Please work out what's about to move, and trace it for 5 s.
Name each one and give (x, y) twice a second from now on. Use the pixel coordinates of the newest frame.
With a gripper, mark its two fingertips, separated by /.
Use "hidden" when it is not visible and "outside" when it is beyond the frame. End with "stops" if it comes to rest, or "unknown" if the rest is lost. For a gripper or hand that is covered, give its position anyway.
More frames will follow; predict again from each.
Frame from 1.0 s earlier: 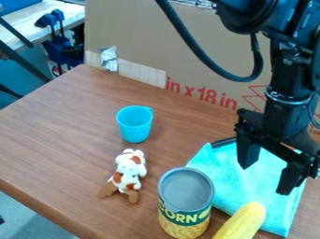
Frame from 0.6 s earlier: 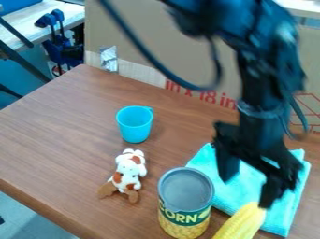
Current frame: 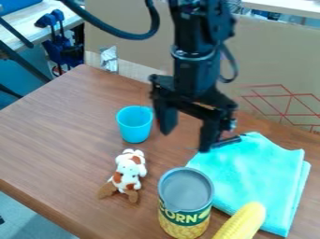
white and brown plush dog: (125, 175) (125, 175) (125, 175) (124, 175) (129, 166) (149, 148) (216, 145) (282, 153) (294, 194) (304, 226) (306, 224)
black robot gripper: (166, 133)/(204, 151) (111, 133)/(146, 144) (103, 146)/(137, 154) (109, 162)/(142, 168) (120, 163)/(150, 170) (144, 142)/(170, 149) (216, 141)/(243, 150) (286, 152)/(312, 163) (301, 192)/(317, 205) (311, 224)/(318, 237) (306, 221)/(318, 235)

